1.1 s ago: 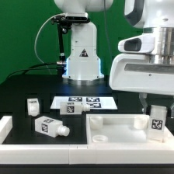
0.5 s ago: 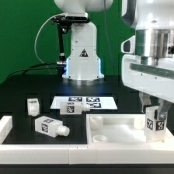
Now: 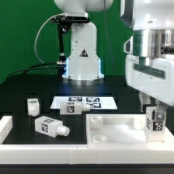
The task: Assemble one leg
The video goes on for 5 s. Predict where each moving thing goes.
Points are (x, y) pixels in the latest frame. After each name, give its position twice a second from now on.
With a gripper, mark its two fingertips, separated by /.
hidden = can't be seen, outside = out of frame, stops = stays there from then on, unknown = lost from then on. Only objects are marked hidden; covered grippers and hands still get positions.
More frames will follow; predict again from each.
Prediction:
gripper: (149, 114)/(156, 118) (137, 113)/(166, 120) (141, 114)/outside (142, 116)/outside (150, 116)/(165, 118) (151, 116)/(163, 119) (156, 115)/(161, 119) (150, 112)/(169, 119) (145, 113)/outside (148, 119)/outside (152, 120)/(172, 120)

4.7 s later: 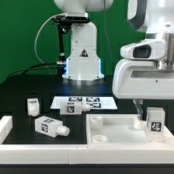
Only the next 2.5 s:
gripper: (146, 120)/outside (153, 120)/(167, 121) (150, 119)/(163, 122) (149, 118)/(159, 122) (153, 118)/(154, 122) (153, 118)/(153, 122)

